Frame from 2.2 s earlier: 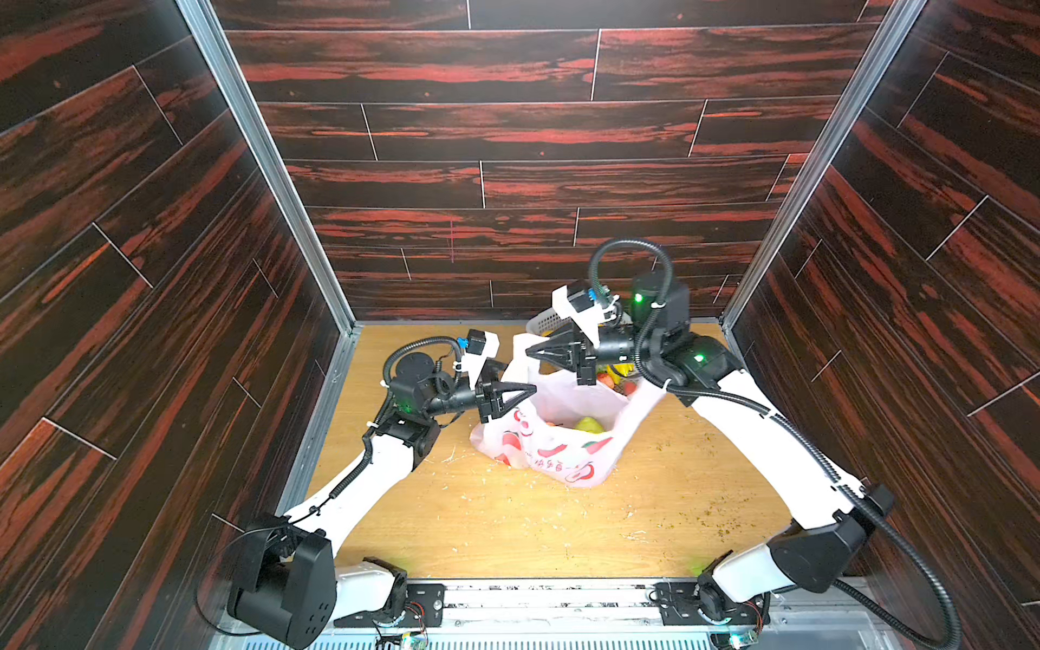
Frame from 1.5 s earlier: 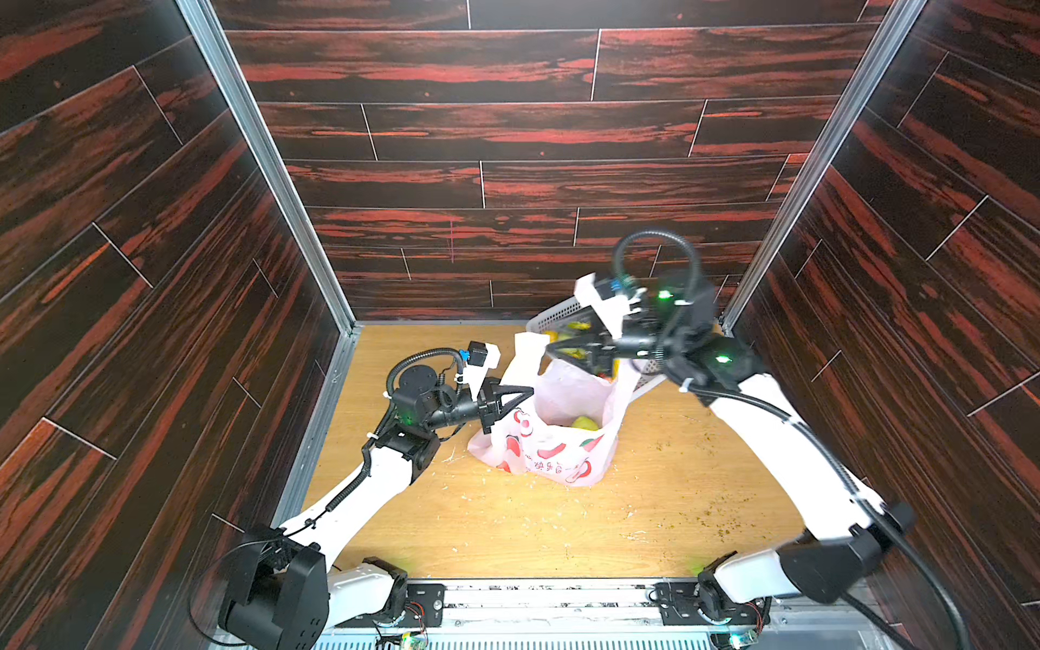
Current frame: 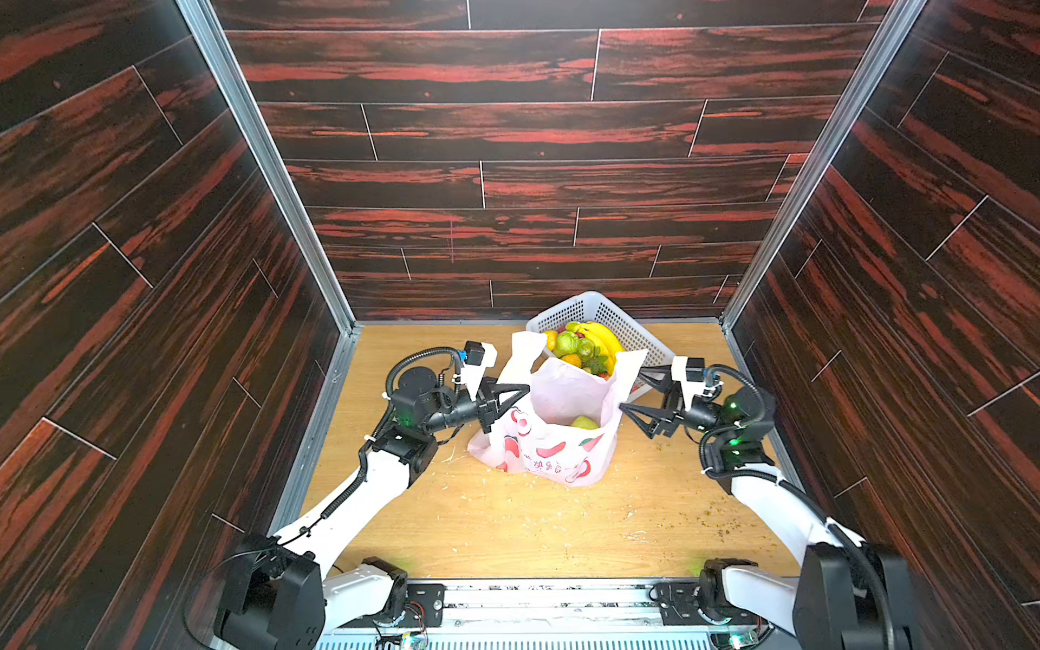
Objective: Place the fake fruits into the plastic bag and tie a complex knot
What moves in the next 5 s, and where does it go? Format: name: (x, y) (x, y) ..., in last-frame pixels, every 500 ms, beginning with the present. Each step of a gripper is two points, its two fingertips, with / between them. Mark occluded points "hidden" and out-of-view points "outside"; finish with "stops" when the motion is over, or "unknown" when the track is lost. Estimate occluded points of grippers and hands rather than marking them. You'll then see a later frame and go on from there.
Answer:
pink printed plastic bag: (552, 419) (550, 422) (548, 424) (546, 427) (544, 434) stops
robot's left gripper: (528, 387)/(529, 388) (525, 389)/(526, 390) (507, 406)/(508, 407) (513, 414)/(514, 415) (527, 425)/(527, 426) (530, 426)/(531, 427) (523, 421)/(523, 422) stops
robot's right gripper: (620, 405)/(631, 371) (610, 390)/(612, 380) (612, 386)/(612, 385) (599, 386)/(599, 385) (583, 394)/(583, 393) (580, 413)/(582, 395) (578, 419)/(582, 387) (572, 416)/(577, 380) (568, 417)/(574, 382) (564, 417)/(569, 381) (556, 415)/(560, 379)

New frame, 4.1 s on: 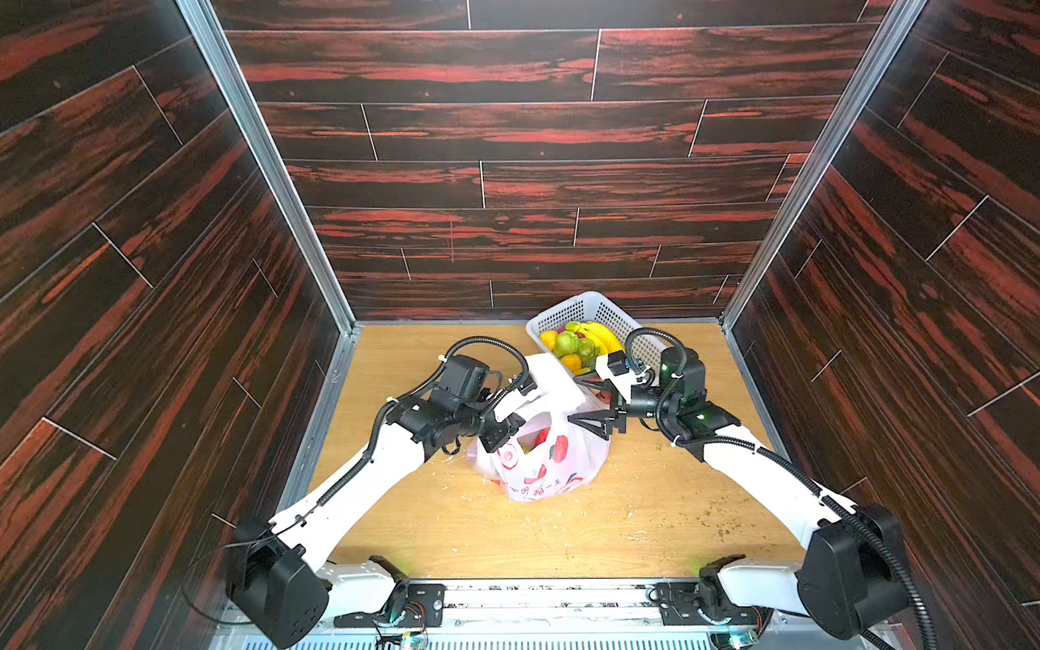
robot's left gripper: (523, 422)/(524, 423) (522, 422)/(523, 423) (523, 422)/(523, 423) (523, 422)/(523, 423) (520, 418)/(521, 420) (490, 377)/(512, 396) (494, 345)/(514, 350) (534, 344)/(548, 352) (555, 357)/(562, 371) (552, 373)/(561, 394) (547, 381)/(559, 402)
robot's right gripper: (568, 417)/(573, 381) (563, 418)/(568, 382) (554, 414)/(559, 378) (548, 409)/(551, 382) (548, 398)/(548, 396) stops

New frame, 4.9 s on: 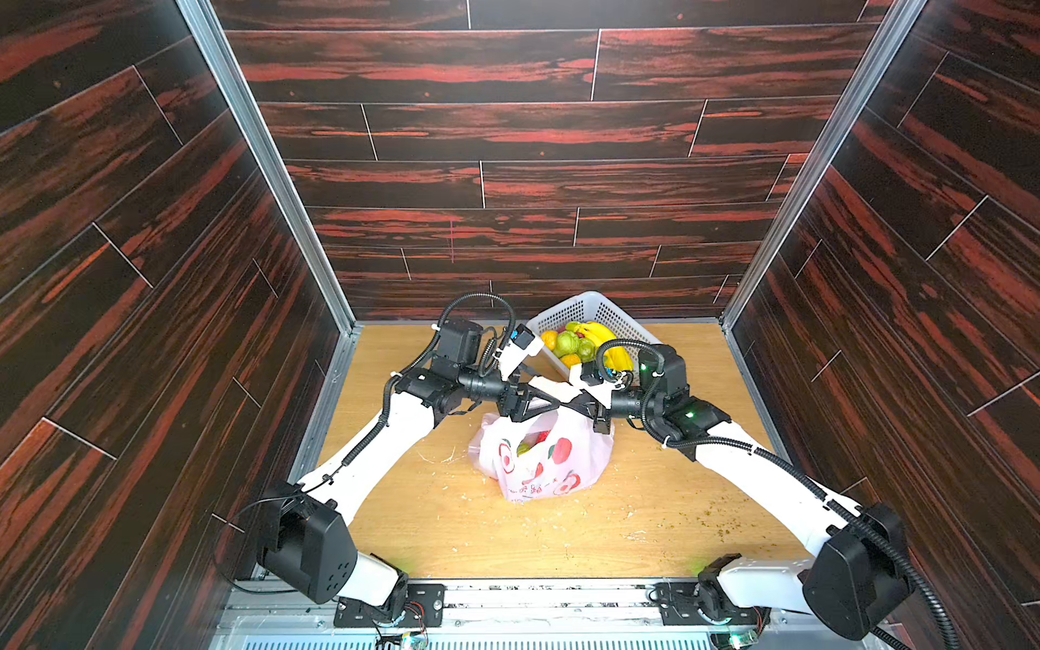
robot's left gripper: (547, 383)/(558, 404) (529, 337)/(543, 359) (540, 349)/(553, 364) (544, 370)/(555, 389) (545, 382)/(557, 401) (545, 387)/(555, 403) (551, 400)/(551, 401) stops
robot's right gripper: (554, 400)/(554, 399) (555, 400)/(555, 398) (553, 403)/(553, 402) (553, 403)/(554, 401) (554, 400)/(554, 398) (554, 397)/(554, 395) (555, 393)/(555, 392) (570, 420)/(576, 392) (565, 417)/(578, 377) (550, 411)/(561, 380) (548, 406)/(552, 392)

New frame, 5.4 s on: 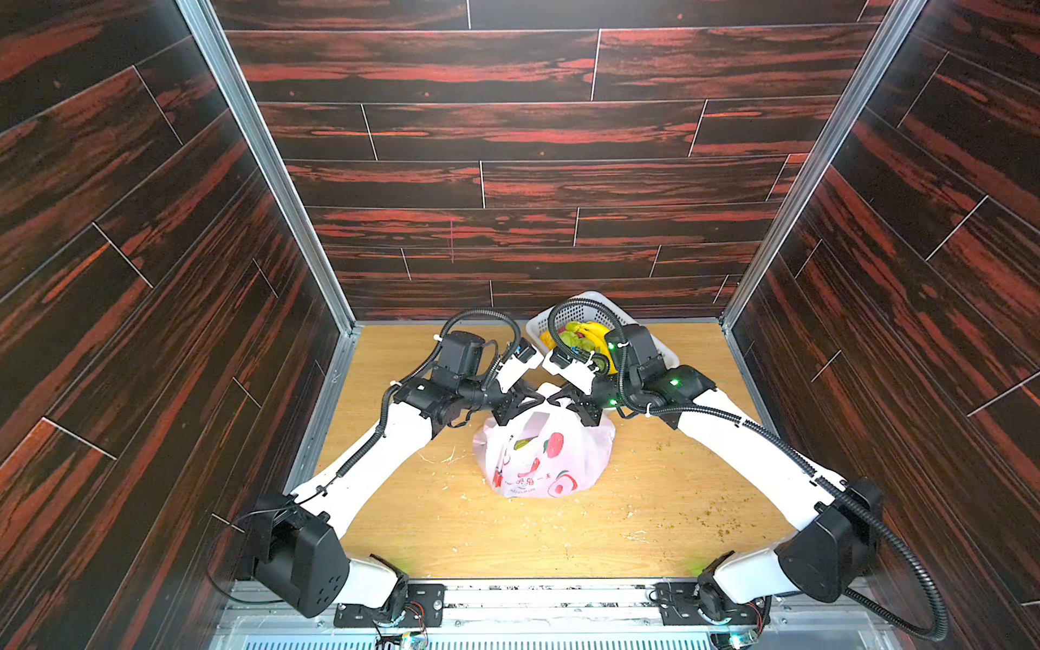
robot's left gripper: (540, 394)/(544, 400) (518, 392)/(532, 406) (529, 399)/(529, 400) (533, 393)/(534, 393) (521, 382)/(536, 389) (523, 376)/(539, 395) (539, 390)/(546, 402) (545, 395)/(546, 396) (545, 394)/(545, 395) (545, 394)/(545, 395) (532, 384)/(542, 396)
robot's right gripper: (549, 401)/(549, 400) (554, 395)/(555, 393) (558, 398)/(558, 396) (556, 388)/(557, 387) (557, 389)/(558, 388) (555, 397)/(556, 396) (553, 398)/(554, 397) (550, 404)/(559, 387) (547, 409)/(561, 382) (547, 402)/(553, 393) (552, 397)/(552, 396)

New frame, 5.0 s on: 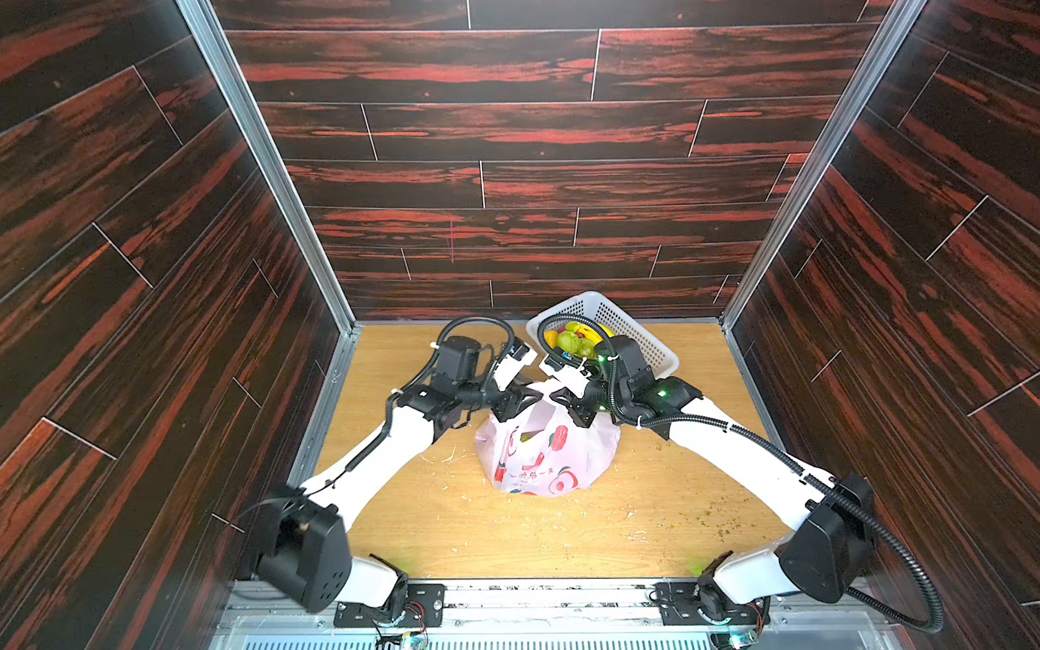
robot's left gripper: (532, 384)/(542, 396) (528, 399)/(529, 400) (529, 394)/(530, 395) (532, 393)/(533, 393) (534, 395)/(534, 395) (536, 395)/(536, 395) (537, 404)/(538, 404) (509, 396)/(524, 406) (477, 385)/(498, 394) (507, 412)/(525, 423) (503, 404)/(525, 413)
robot's right gripper: (552, 397)/(552, 396) (557, 395)/(558, 394) (559, 389)/(560, 388) (553, 382)/(554, 381) (546, 381)/(547, 380) (529, 378)/(530, 378) (523, 388)/(523, 387) (520, 391)/(520, 390) stops

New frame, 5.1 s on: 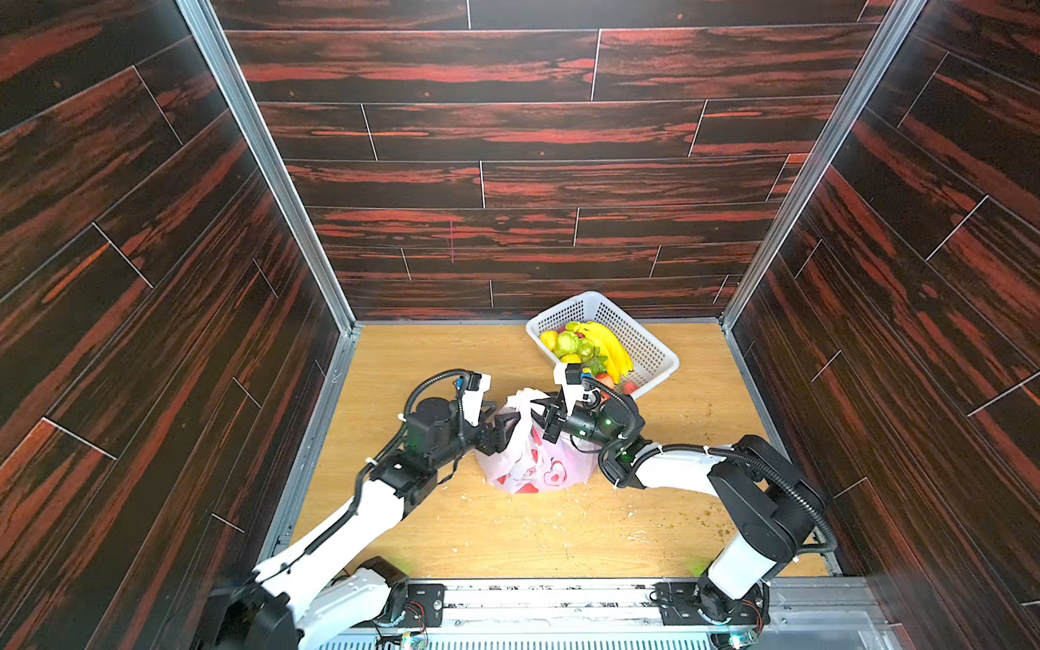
robot's left gripper: (498, 405)/(521, 415) (467, 399)/(494, 403) (498, 399)/(508, 384) (509, 403)/(513, 393) (511, 401)/(513, 395) (516, 401)/(517, 399) (517, 400)/(517, 400) (524, 404)/(524, 403) stops
robot's right gripper: (517, 398)/(517, 397) (517, 400)/(518, 399) (517, 400)/(517, 399) (517, 400)/(517, 399) (517, 400)/(517, 400) (517, 400)/(518, 399) (518, 399)/(518, 399) (525, 408)/(529, 400) (532, 422)/(546, 398) (561, 433)/(574, 410) (554, 450)/(560, 435)

